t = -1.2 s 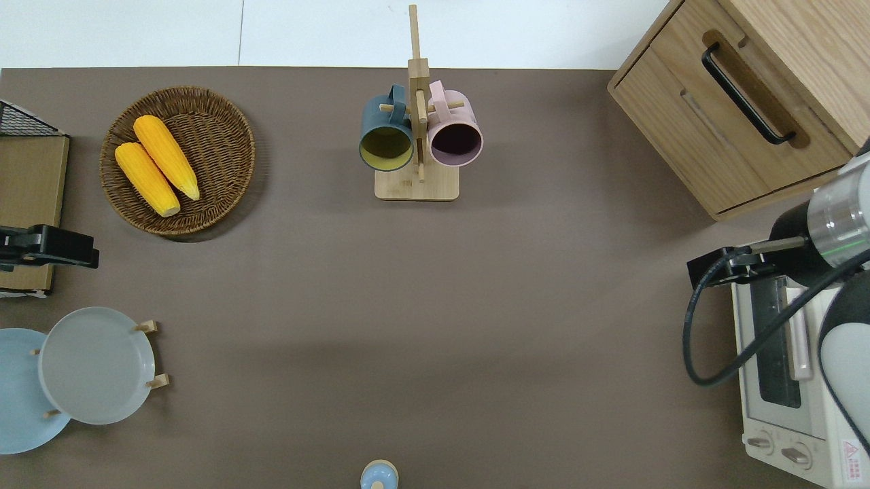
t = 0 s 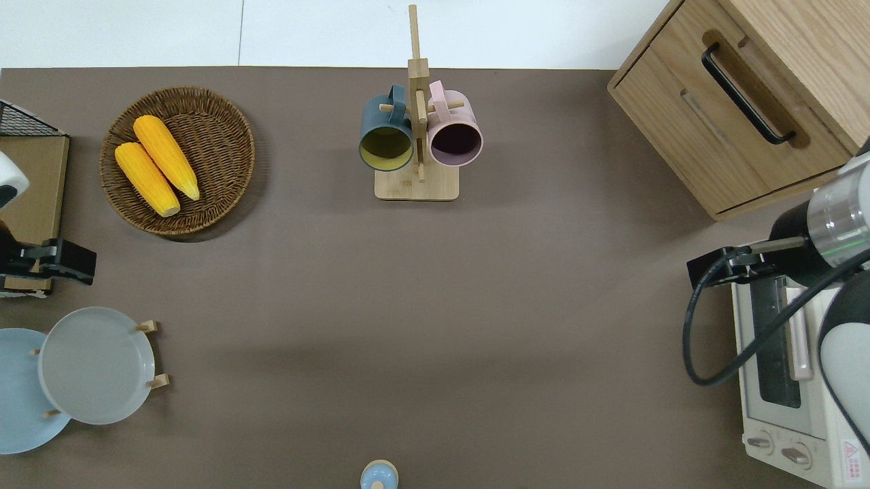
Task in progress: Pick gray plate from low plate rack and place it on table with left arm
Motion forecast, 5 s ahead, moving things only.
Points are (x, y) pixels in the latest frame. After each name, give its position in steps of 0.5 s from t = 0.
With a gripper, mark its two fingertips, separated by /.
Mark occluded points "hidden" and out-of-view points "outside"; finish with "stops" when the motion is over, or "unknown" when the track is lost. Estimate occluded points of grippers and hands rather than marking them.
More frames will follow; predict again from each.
gray plate: (96, 365) (96, 365) (96, 365) (96, 365) (96, 365) (96, 365) (92, 364) (73, 361) (66, 353) (135, 324) (198, 297)
robot's left gripper: (86, 279)/(5, 284) (67, 319)/outside (80, 352)/(2, 350) (108, 342)/(37, 338) (93, 355)/(22, 354) (84, 368)/(30, 368) (63, 366)/(49, 366) (40, 363)/(27, 364) (29, 359)/(16, 360) (100, 339)/(89, 342) (167, 306)/(158, 308)

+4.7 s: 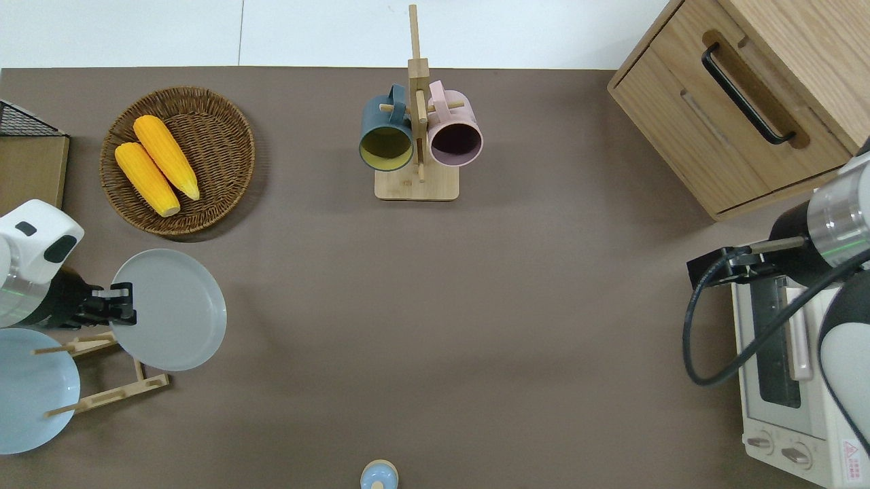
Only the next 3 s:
gray plate: (167, 310) (222, 288) (241, 296) (244, 303) (255, 306) stops
robot's left gripper: (132, 320)/(121, 322) (192, 298)/(184, 301) (213, 309)/(205, 311) (216, 319)/(204, 322) (234, 317)/(188, 332) (212, 302)/(157, 315) (163, 278)/(96, 289)

